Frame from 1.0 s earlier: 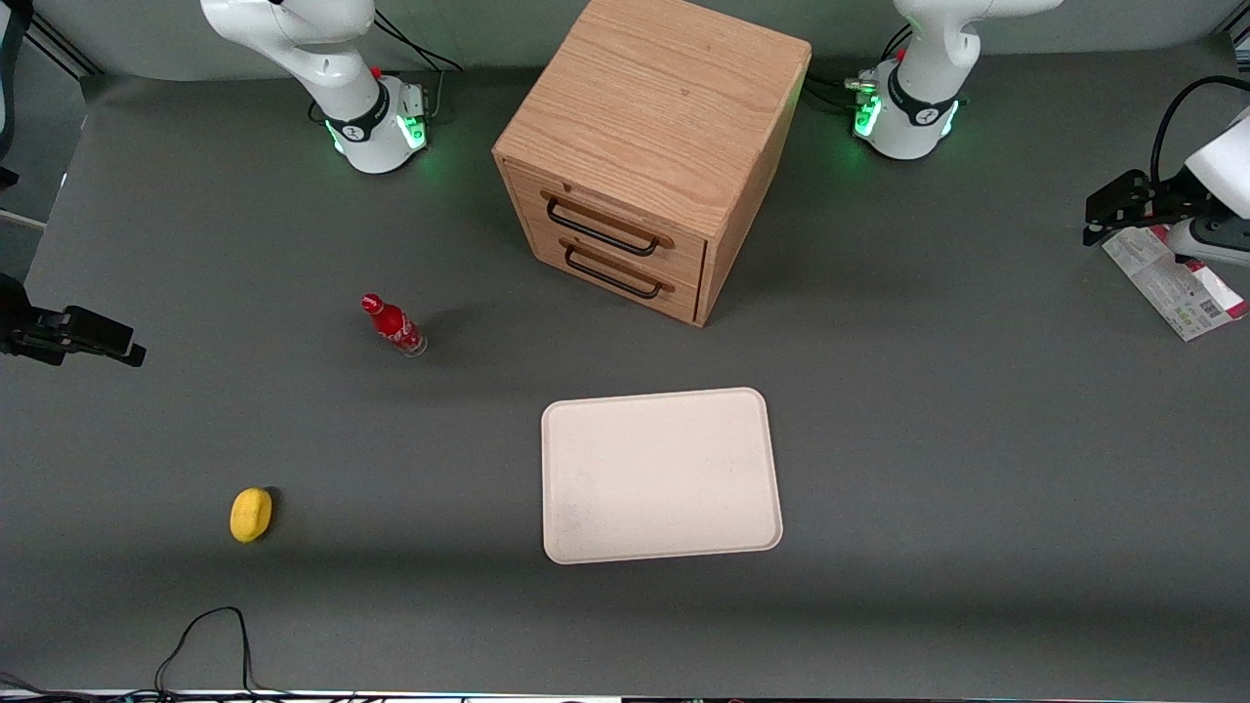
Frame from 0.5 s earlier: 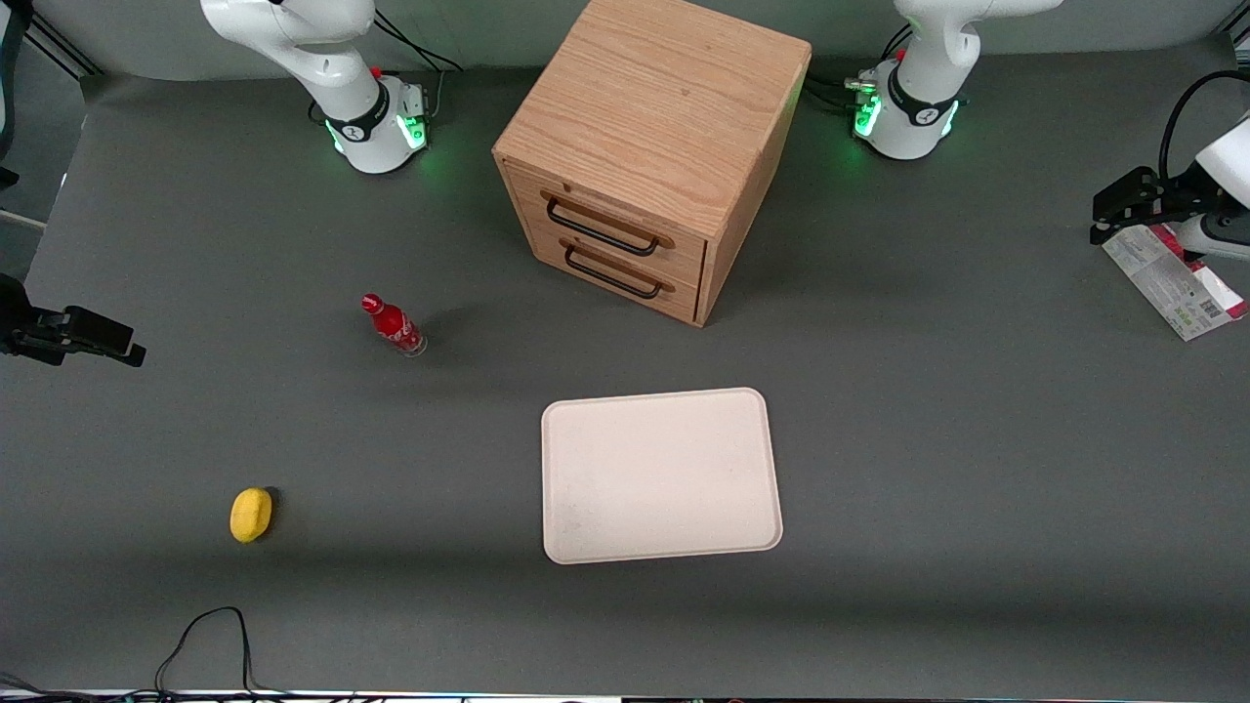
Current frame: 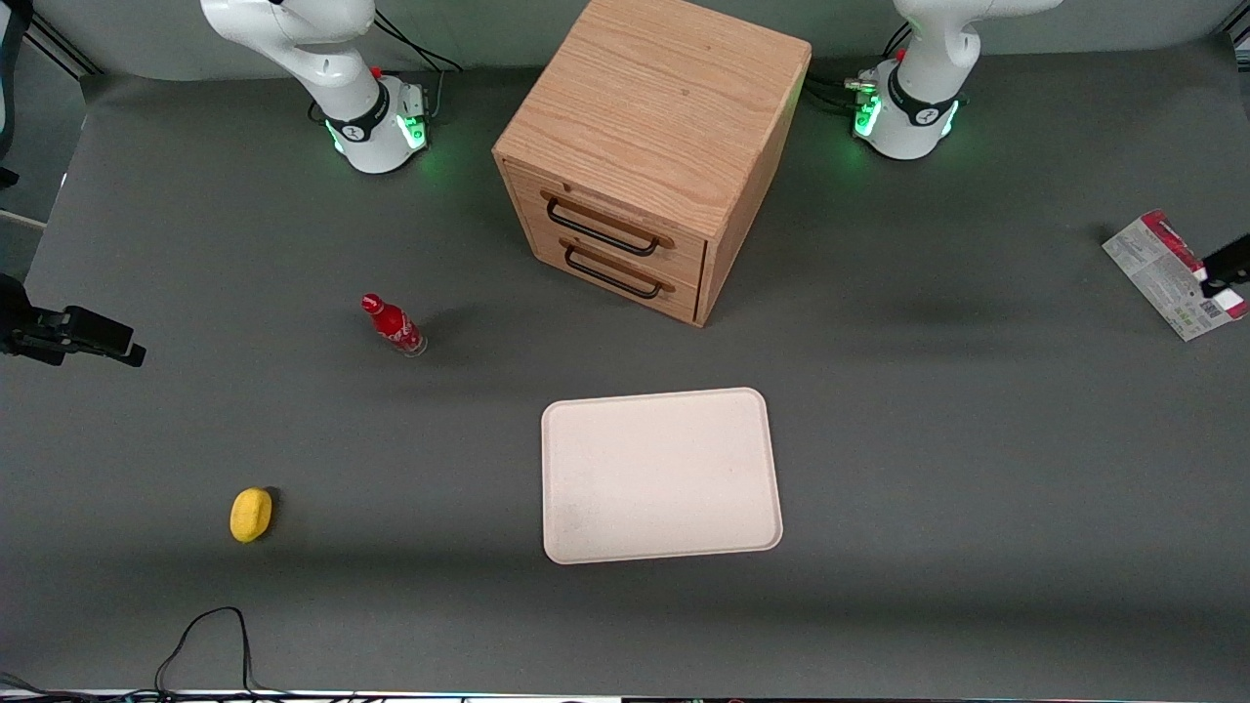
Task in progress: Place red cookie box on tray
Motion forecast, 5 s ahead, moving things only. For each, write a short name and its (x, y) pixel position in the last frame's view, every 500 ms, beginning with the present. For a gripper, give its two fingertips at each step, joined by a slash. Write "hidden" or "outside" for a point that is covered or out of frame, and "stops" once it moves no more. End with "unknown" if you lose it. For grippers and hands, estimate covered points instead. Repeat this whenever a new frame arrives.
red and white cookie box: (1176, 275) (1176, 275) (1176, 275) (1176, 275) (1176, 275) (1168, 297) (1159, 319) (1087, 333) (982, 343) (837, 355) (771, 404)
gripper: (1205, 290)/outside (1248, 301)/outside (1218, 299)/outside (1176, 297)/(1221, 275) (1157, 292)/(1190, 275) (1161, 281)/(1166, 279) (1158, 320)/(1162, 320) (1098, 347)/(1102, 348) (970, 345)/(976, 347) (826, 361)/(831, 362) (764, 417)/(768, 417)

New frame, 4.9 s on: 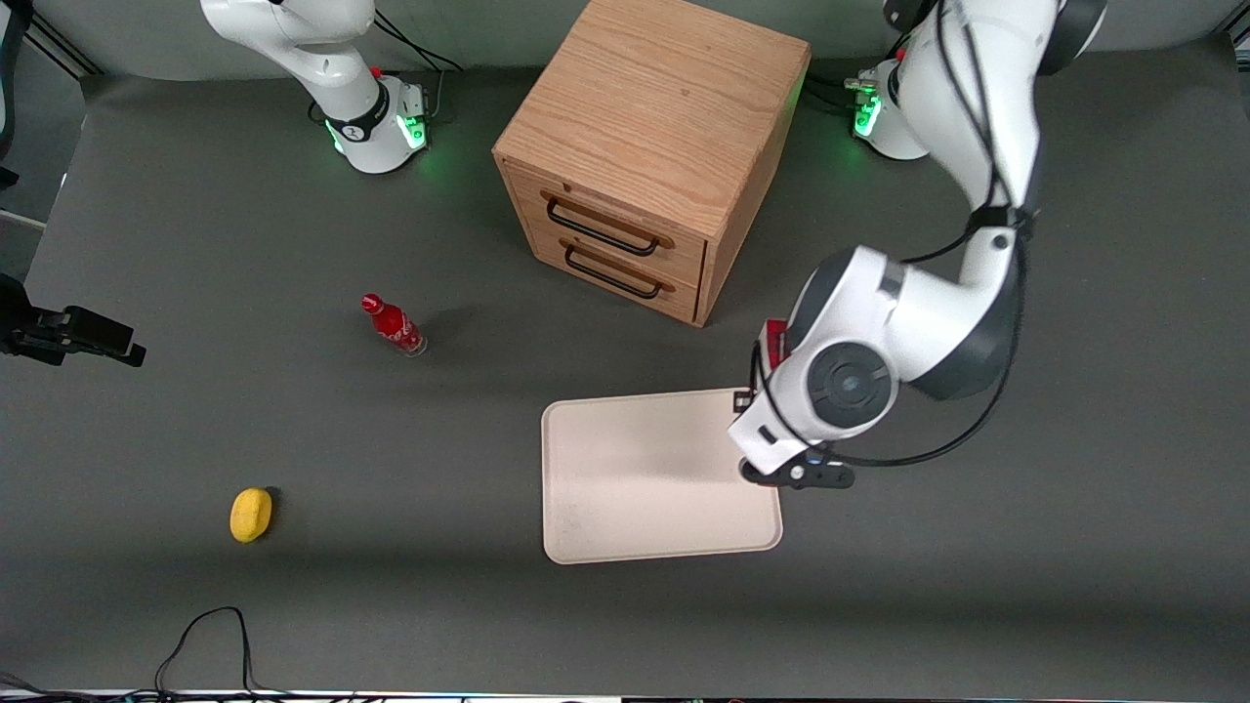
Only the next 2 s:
red and white cookie box: (775, 396) (748, 447) (748, 457) stops
gripper: (771, 410)/(775, 410) (746, 452)/(750, 453) (741, 462)/(745, 462) (728, 469)/(764, 467) (770, 455)/(836, 450)

